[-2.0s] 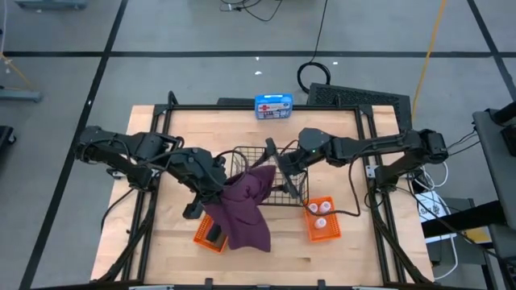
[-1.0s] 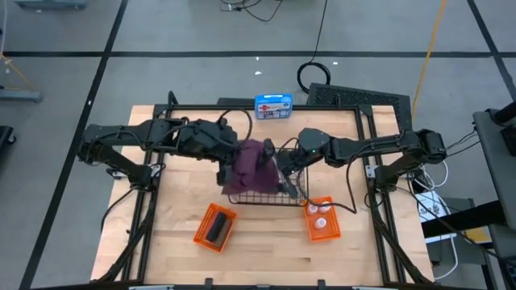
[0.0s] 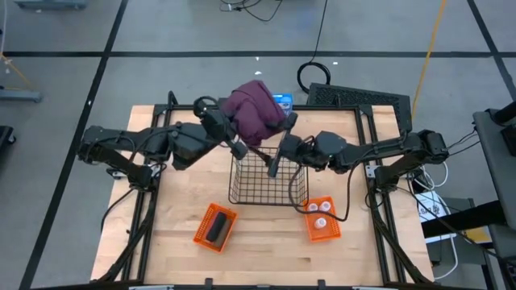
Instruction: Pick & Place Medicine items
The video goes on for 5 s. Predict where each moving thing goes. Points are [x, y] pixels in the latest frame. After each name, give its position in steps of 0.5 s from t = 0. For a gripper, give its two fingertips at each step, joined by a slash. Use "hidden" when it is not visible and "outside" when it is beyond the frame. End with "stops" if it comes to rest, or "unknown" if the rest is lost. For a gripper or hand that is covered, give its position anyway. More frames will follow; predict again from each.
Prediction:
purple cloth: [254, 111] [260, 115] [259, 126] [258, 150] [270, 171] [281, 182] [279, 188] [277, 184] [273, 175] stops
robot's left gripper: [243, 109]/[244, 110] [250, 117]/[251, 118] [252, 140]/[252, 141] [236, 140]/[238, 149] [214, 136]/[217, 149] [218, 131]/[223, 143] stops
robot's right gripper: [249, 145]/[258, 123] [252, 136]/[265, 115] [253, 140]/[261, 123] [259, 152]/[260, 149] [272, 170]/[272, 168] [275, 172]/[274, 170] [270, 181]/[269, 180] [269, 178]/[267, 174] [263, 179]/[257, 167] [258, 168]/[254, 156] [255, 164]/[253, 150]

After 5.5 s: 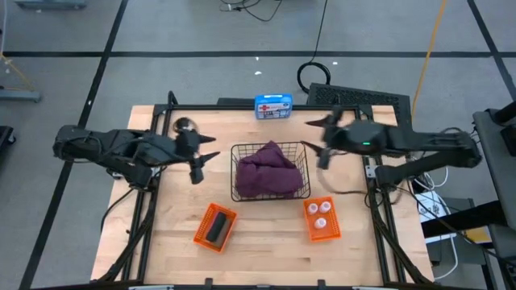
robot's left gripper: [218, 139]/[222, 151] [192, 141]/[195, 152] [191, 151]/[192, 162] [197, 157]/[198, 167] stops
robot's right gripper: [299, 140]/[304, 124] [336, 143]/[341, 129] [342, 154]/[344, 140] [327, 160]/[330, 147] [323, 164]/[326, 151] stops

